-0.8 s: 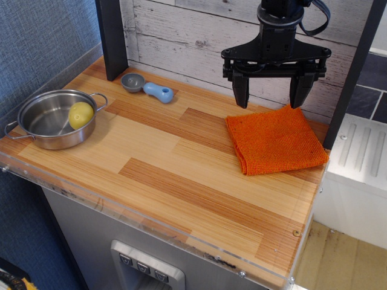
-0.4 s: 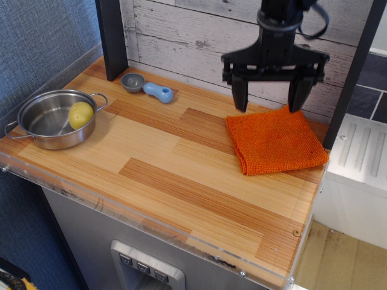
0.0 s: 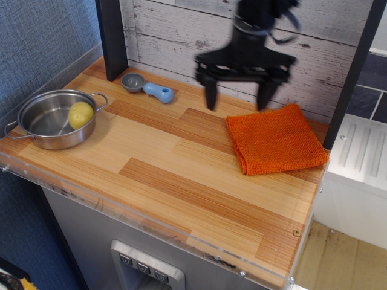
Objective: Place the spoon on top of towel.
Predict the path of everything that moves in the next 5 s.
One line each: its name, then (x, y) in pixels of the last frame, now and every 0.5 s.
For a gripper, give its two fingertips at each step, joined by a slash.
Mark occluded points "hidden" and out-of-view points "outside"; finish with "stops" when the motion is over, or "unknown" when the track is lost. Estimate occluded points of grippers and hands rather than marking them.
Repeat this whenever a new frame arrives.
blue-handled grey spoon: (147, 88) (147, 88) (147, 88) (147, 88) (147, 88) (146, 89) (144, 92) (149, 83) (174, 72) (219, 91) (251, 122)
black robot gripper: (211, 109)/(261, 110) (179, 94)/(218, 84) (169, 88)/(197, 72) (158, 97)/(184, 78) (147, 106)/(170, 84) (145, 106)/(162, 89) (145, 105)/(159, 93) (151, 97)/(165, 84) (175, 88)/(190, 75) (218, 108)/(236, 96) (249, 140)/(269, 128)

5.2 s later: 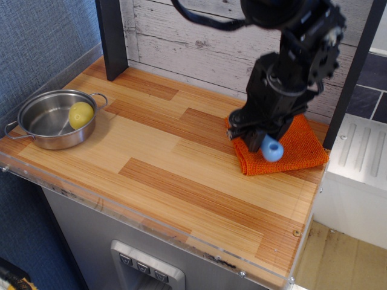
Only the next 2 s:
blue-handled grey spoon: (256, 134) (261, 139) stops
orange towel: (275, 141) (278, 137) stops
black robot gripper: (253, 152)/(273, 141) (254, 157)/(279, 145) (250, 158)/(285, 144) (244, 142)/(279, 130) (241, 115)/(279, 101)

